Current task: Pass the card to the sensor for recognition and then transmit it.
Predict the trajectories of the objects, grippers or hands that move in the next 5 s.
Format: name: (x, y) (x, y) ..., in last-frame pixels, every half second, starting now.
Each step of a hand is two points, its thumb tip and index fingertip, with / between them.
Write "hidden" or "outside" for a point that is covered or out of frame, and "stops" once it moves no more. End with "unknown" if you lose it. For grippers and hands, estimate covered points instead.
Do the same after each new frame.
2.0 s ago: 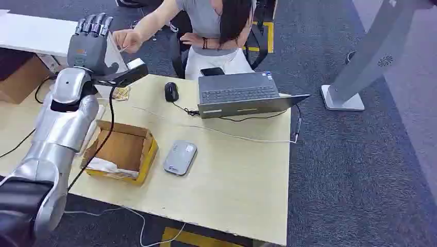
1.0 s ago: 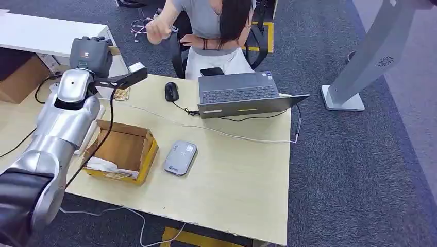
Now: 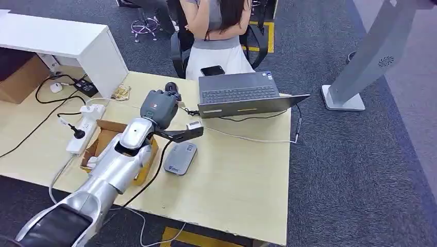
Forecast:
brown patterned card: (177, 104) (181, 114) (185, 122) (184, 127) (182, 137) (180, 141) (174, 127) (160, 86) (146, 53) (139, 53) (142, 72)
robot hand: (176, 107)/(178, 98) (181, 116)/(183, 106) (186, 123)/(187, 114) (185, 128)/(187, 118) (183, 138)/(185, 129) (181, 142)/(184, 134) (174, 129)/(176, 120) (159, 89)/(160, 79) (144, 56)/(144, 45) (140, 61)/(139, 46) (153, 102)/(154, 74)
human hand on the left: outside outside outside outside outside outside outside outside (174, 24)/(181, 35) (142, 49)/(143, 58) (156, 60)/(150, 69)

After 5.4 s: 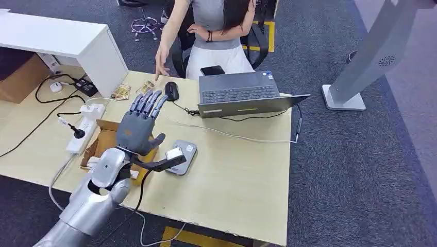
gold patterned card: hidden (117, 175) (117, 175) (117, 175) (117, 175) (117, 175) (117, 175) (117, 175) (117, 175) (117, 178) (116, 166)
robot hand: (163, 136)/(166, 96) (147, 205)/(150, 167) (139, 217)/(138, 177) (116, 204)/(111, 164) (117, 200)/(113, 161) (119, 197)/(116, 158) (119, 194)/(116, 156) (117, 194)/(113, 156) (115, 185)/(115, 169) (112, 181)/(113, 172) (111, 168)/(111, 159)
human hand on the left: (167, 69)/(156, 78) (240, 20)/(249, 28) (235, 22)/(242, 27) (234, 22)/(240, 26) (234, 23)/(243, 28) (235, 24)/(245, 30) stops
human hand on the right: (195, 25)/(188, 29) (199, 24)/(194, 22) (197, 26)/(190, 25) stops

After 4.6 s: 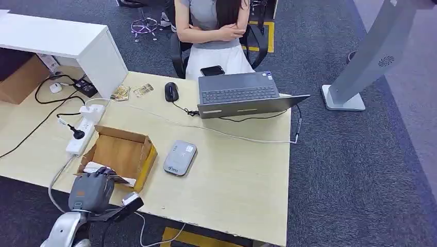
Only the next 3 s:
gold patterned card: (117, 179) (115, 162) (121, 98) (123, 62) (134, 59) (176, 55) (233, 53)
robot hand: (111, 181)/(112, 173) (111, 164)/(111, 156) (115, 99)/(115, 89) (118, 62)/(117, 52) (122, 62)/(117, 47) (123, 73)/(109, 48) (117, 98)/(96, 62)
human hand on the left: (236, 25)/(245, 31) (236, 25)/(244, 31) (193, 46)/(201, 55) (140, 50)/(136, 69) (138, 59)/(133, 66) (175, 56)/(169, 61) (231, 52)/(228, 57)
human hand on the right: (197, 27)/(190, 25) (197, 27)/(190, 26) (195, 31)/(187, 35) (194, 35)/(187, 38) (194, 38)/(187, 42) (193, 39)/(186, 43) outside

